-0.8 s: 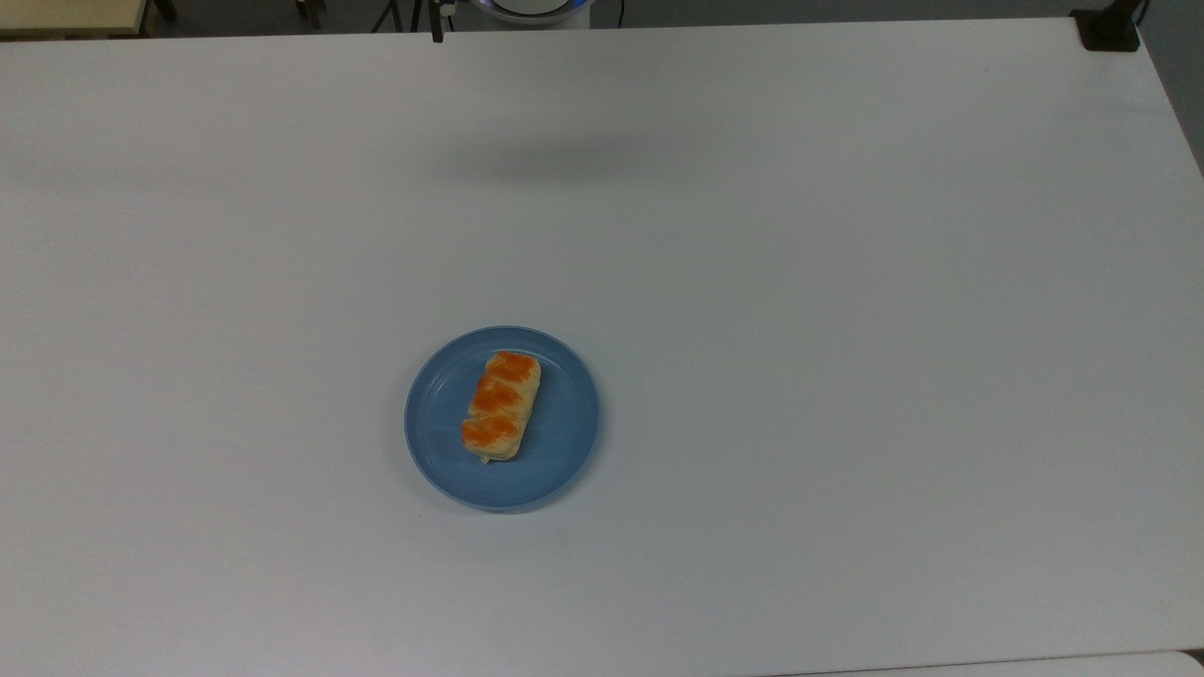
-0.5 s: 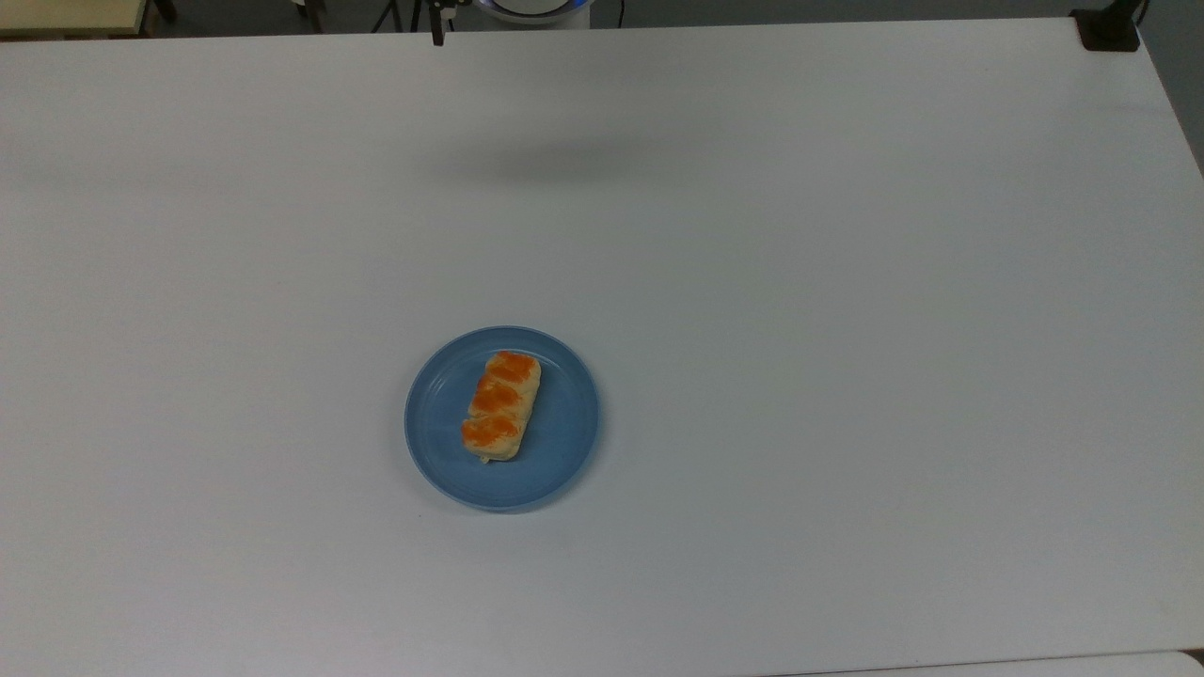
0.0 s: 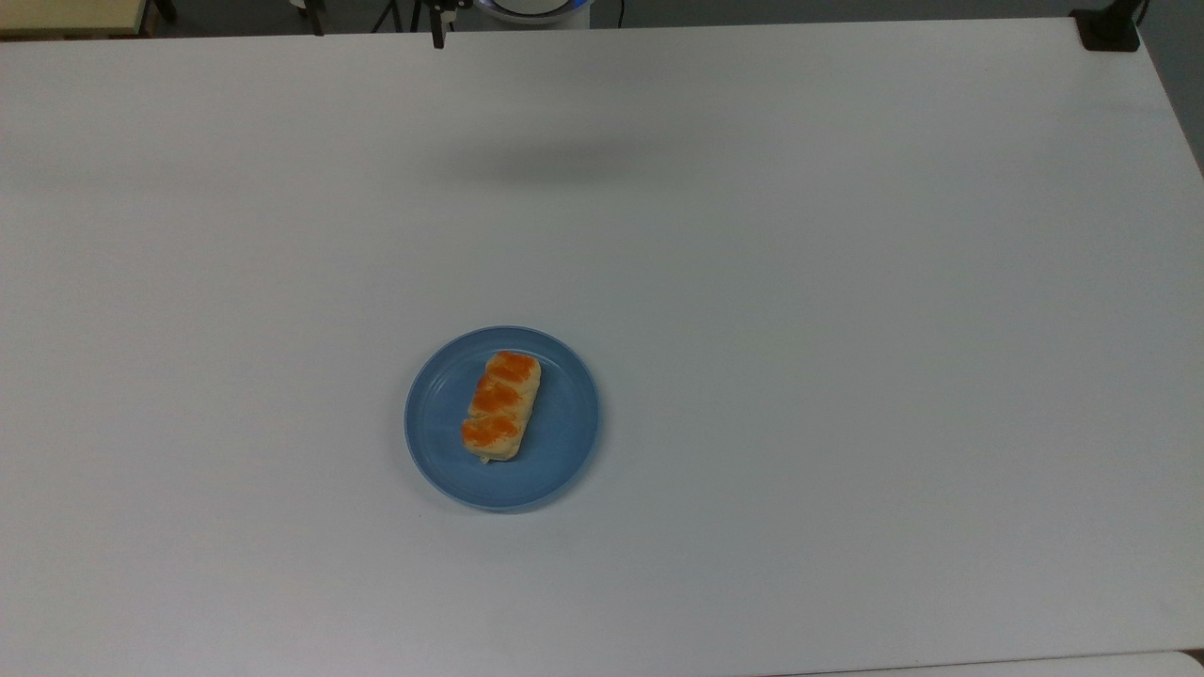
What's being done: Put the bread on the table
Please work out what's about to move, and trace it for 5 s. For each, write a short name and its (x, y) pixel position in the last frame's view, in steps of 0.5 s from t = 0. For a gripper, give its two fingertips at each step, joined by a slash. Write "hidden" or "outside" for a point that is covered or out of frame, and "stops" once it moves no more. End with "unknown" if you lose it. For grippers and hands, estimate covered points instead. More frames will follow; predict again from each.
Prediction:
black two-finger gripper: (320, 34)/(438, 47) (320, 36)/(440, 49) (318, 39)/(438, 52) (316, 41)/(436, 52) (317, 45)/(436, 52) (318, 47)/(438, 56) (319, 109)/(435, 120) (347, 229)/(452, 252) (397, 313)/(492, 337) (440, 373)/(526, 396) (476, 390)/(528, 406)

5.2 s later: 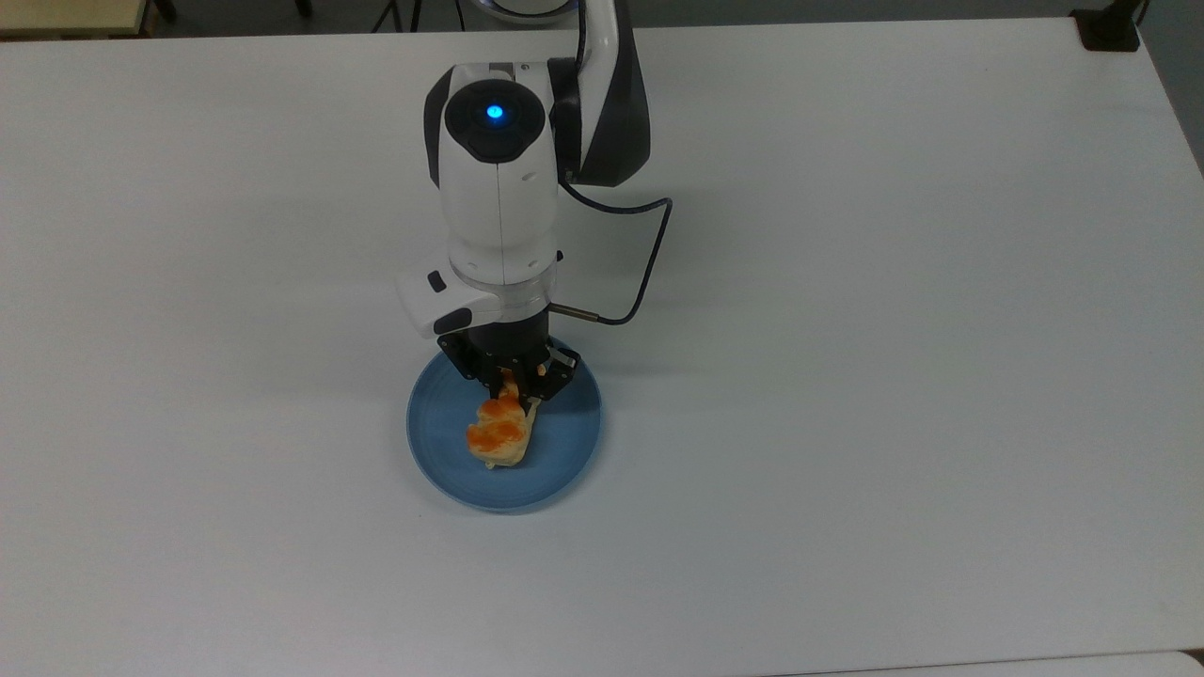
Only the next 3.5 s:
golden bread roll: (504, 414) (393, 347) (281, 269) (329, 230) (332, 233) (318, 229) stops
black two-finger gripper: (495, 395)/(525, 406) (381, 325)/(417, 336) (264, 253)/(300, 259) (309, 215)/(341, 211) (304, 226)/(352, 219) (277, 212)/(366, 200) (268, 137)/(364, 129) (260, 17)/(365, 21)

